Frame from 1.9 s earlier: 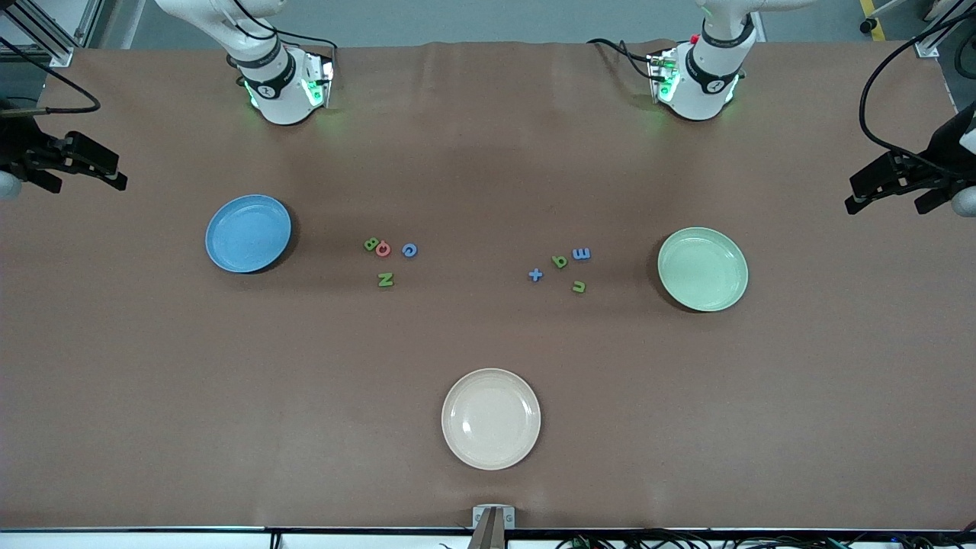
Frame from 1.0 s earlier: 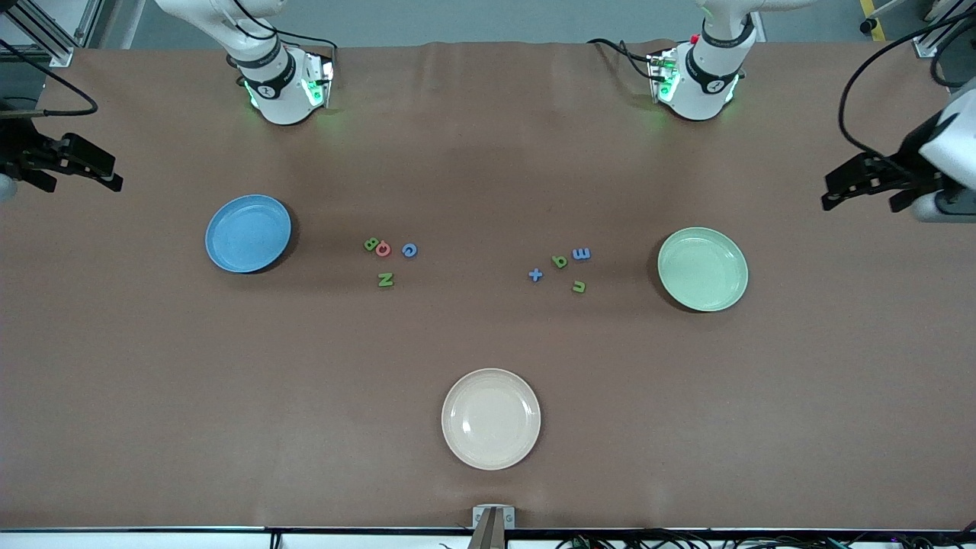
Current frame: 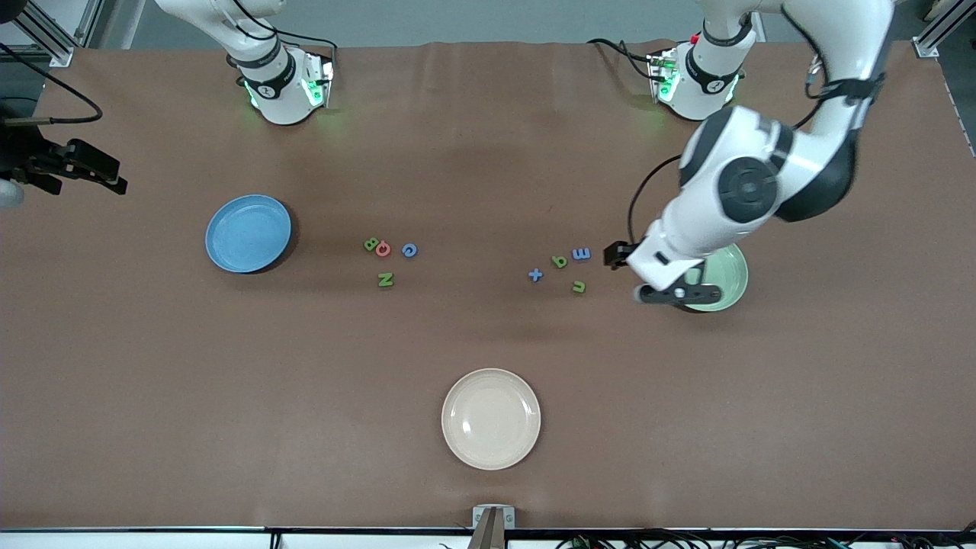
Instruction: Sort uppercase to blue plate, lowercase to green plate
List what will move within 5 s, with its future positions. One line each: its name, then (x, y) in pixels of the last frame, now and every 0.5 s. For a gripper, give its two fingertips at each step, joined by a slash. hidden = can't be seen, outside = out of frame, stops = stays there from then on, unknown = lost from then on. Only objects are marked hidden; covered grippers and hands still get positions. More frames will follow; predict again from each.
robot's left gripper: (614, 266)/(661, 266) (570, 282)/(613, 280) (555, 292)/(593, 289) (562, 288)/(590, 286) (566, 287)/(586, 286) (571, 289)/(584, 288) (605, 290)/(618, 288) (674, 272)/(687, 272) (698, 265)/(711, 266) (705, 259)/(718, 261) (696, 257)/(725, 261)
robot's right gripper: (63, 189)/(123, 189) (99, 235)/(153, 235) (181, 248)/(228, 268) (269, 250)/(301, 284) (336, 262)/(356, 298) (353, 275)/(367, 310) (370, 272)/(381, 306) (378, 269)/(388, 300) (384, 267)/(392, 292) stops

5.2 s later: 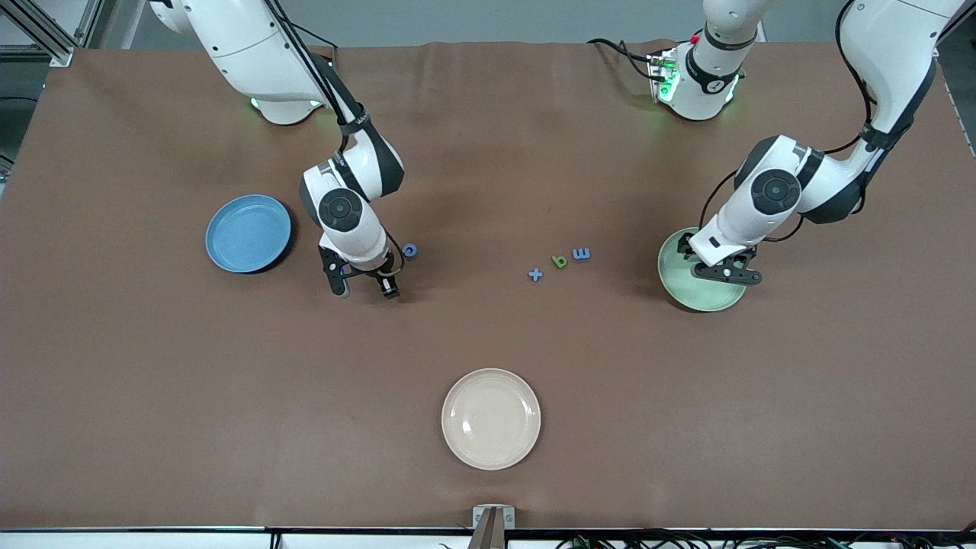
green letter N: hidden hidden hidden (347, 279) (285, 257) (247, 228) (248, 218) (257, 222) (264, 229) stops
robot's left gripper: (687, 257)/(723, 262) (640, 260)/(680, 260) (578, 264)/(619, 265) (535, 267)/(575, 274) (528, 258)/(559, 280) (525, 267)/(550, 287) (526, 269)/(546, 284) (526, 269)/(543, 282) (529, 274)/(538, 281) (549, 278)/(559, 284) (613, 260)/(624, 266)
robot's right gripper: (385, 269)/(394, 291) (382, 270)/(391, 292) (379, 276)/(384, 288) (344, 277)/(351, 289) (275, 257)/(284, 268) (235, 225)/(244, 235) (239, 220)/(248, 229) (248, 218)/(260, 231) (256, 228)/(281, 252) (287, 233)/(312, 258) (332, 238)/(351, 255)

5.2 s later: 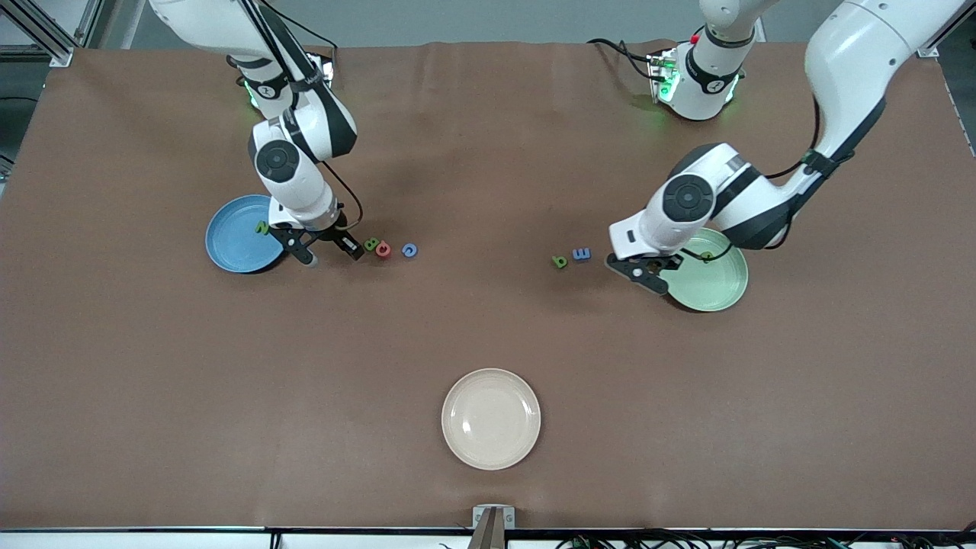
green letter B: (371, 244) (371, 244) (371, 244) hidden hidden hidden (290, 248) (255, 238) (256, 241) hidden (261, 244)
robot's left gripper: (635, 257)/(646, 262) (672, 260)/(682, 266) (676, 258)/(686, 264) (664, 252)/(694, 271) (639, 248)/(675, 271) (597, 238)/(621, 270) (578, 239)/(597, 271) (571, 242)/(589, 273) (573, 244)/(589, 271) (577, 251)/(586, 267) (578, 255)/(584, 264)
robot's right gripper: (340, 242)/(357, 257) (356, 243)/(373, 256) (361, 244)/(374, 254) (363, 244)/(375, 254) (366, 243)/(376, 251) (344, 250)/(354, 257) (275, 242)/(286, 249) (233, 234)/(246, 241) (223, 227)/(253, 242) (279, 226)/(308, 249) (338, 231)/(364, 253)

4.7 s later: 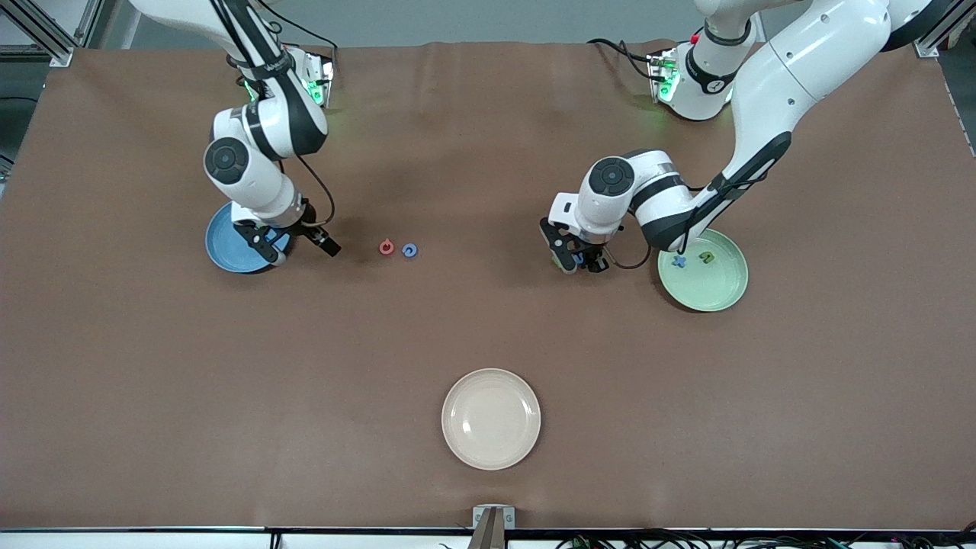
red letter Q: (386, 247) (386, 247) (386, 247) (386, 247) (386, 247) (359, 253) (305, 246) (240, 232) (230, 243) hidden (230, 249)
blue letter m: (580, 256) (581, 261) hidden hidden hidden hidden hidden hidden (720, 284) stops
robot's left gripper: (578, 254)/(585, 266) (582, 259)/(588, 268) (623, 257)/(630, 267) (671, 256)/(679, 265) (705, 275)/(713, 284) (719, 282)/(727, 291) (716, 279)/(724, 288) (713, 275)/(729, 293) (700, 256)/(727, 289) (627, 249)/(667, 267) (562, 263)/(603, 261)
robot's right gripper: (310, 228)/(336, 251) (356, 232)/(386, 249) (362, 237)/(392, 246) (367, 242)/(396, 250) (377, 245)/(396, 250) (367, 249)/(380, 253) (291, 244)/(306, 246) (228, 226)/(244, 227) (207, 231)/(227, 231) (228, 227)/(265, 233) (332, 216)/(364, 232)

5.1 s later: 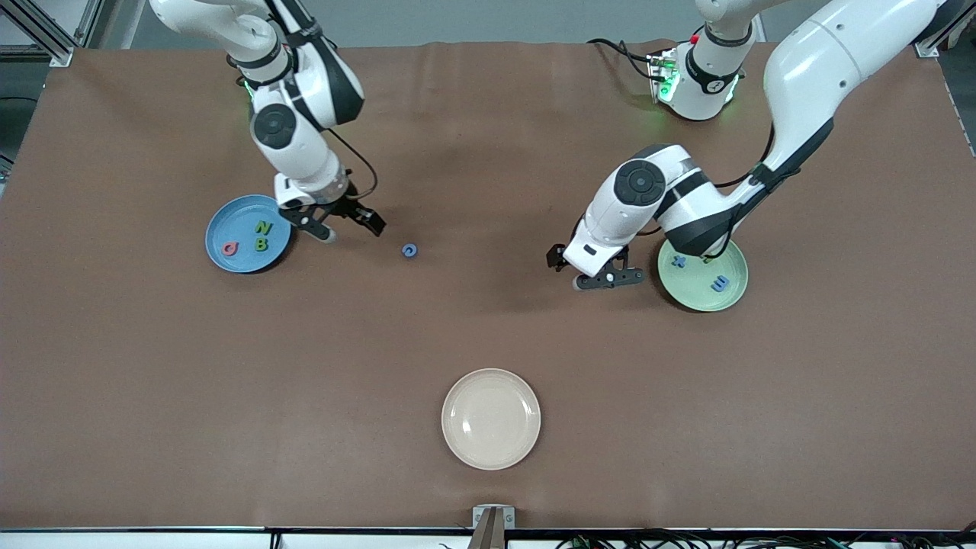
blue letter G: (409, 250) (409, 250) (409, 252) (409, 253) (409, 253) hidden hidden hidden hidden hidden (236, 233)
robot's left gripper: (558, 268)/(598, 263) (543, 266)/(580, 260) (547, 266)/(577, 261) (549, 266)/(572, 262) (553, 266)/(566, 263) (554, 266)/(565, 264) (572, 275)/(583, 272) (637, 263)/(649, 261) (690, 261)/(702, 259) (691, 259)/(702, 258) (682, 260)/(712, 258)
robot's right gripper: (347, 216)/(378, 233) (401, 230)/(430, 247) (390, 242)/(418, 257) (390, 244)/(417, 259) (394, 244)/(418, 258) (404, 250)/(415, 256) (357, 249)/(369, 255) (277, 236)/(291, 240) (235, 233)/(249, 236) (228, 228)/(241, 230) (211, 225)/(248, 230)

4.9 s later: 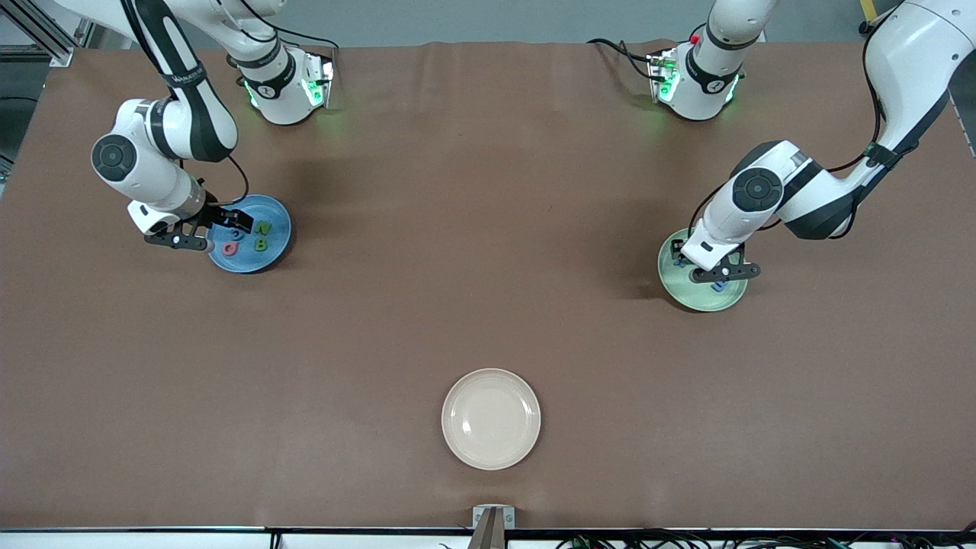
robot's left gripper: (682, 259)/(709, 257) (683, 269)/(723, 265) (680, 275)/(720, 270) (706, 270)/(747, 271) (773, 278)/(822, 276) (835, 254)/(891, 248) (870, 226)/(931, 219) (862, 228)/(924, 221) (854, 225)/(918, 218) (861, 209)/(924, 202) (859, 207)/(922, 200)
robot's right gripper: (212, 225)/(247, 230) (202, 230)/(241, 234) (152, 219)/(204, 221) (99, 197)/(159, 200) (95, 226)/(156, 229) (89, 217)/(146, 221) (88, 216)/(145, 220) (72, 203)/(131, 206) (70, 194)/(130, 195) (72, 179)/(132, 179) (74, 169)/(134, 168)

